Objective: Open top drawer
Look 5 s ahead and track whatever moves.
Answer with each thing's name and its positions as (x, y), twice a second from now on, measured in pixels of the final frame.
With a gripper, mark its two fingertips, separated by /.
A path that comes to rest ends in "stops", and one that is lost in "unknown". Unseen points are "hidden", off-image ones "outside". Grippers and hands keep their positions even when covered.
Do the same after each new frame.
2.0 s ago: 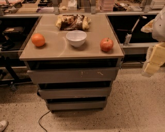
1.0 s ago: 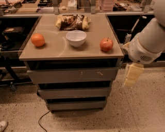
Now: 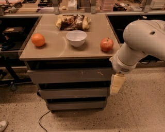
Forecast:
grey top drawer: (73, 59) (73, 59) (73, 59) (73, 59) (73, 59) (73, 59) (73, 60) (73, 61) (73, 63) (73, 71) (73, 72)
robot gripper with yellow fingers: (113, 94)/(110, 59) (104, 97)/(103, 64) (94, 97)/(97, 68) (94, 95)/(97, 67) (95, 92)/(99, 65) (94, 93)/(98, 67) (94, 95)/(98, 69) (95, 97)/(98, 71) (95, 99)/(98, 73) (99, 108)/(101, 81) (98, 108)/(100, 83)

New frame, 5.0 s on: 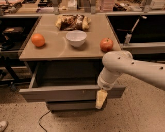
grey top drawer: (73, 72) (73, 75) (73, 77) (73, 80) (73, 81) (73, 83) (73, 83) (73, 83) (73, 83) (73, 84) (73, 85)
robot gripper with yellow fingers: (98, 108)/(100, 83) (100, 114)/(101, 87) (102, 119)/(103, 90) (105, 125)/(105, 94) (110, 131)/(109, 97) (112, 131)/(111, 99) (113, 131)/(112, 100) (112, 131)/(111, 98) (111, 131)/(109, 100) (110, 131)/(108, 101) (111, 131)/(109, 103)

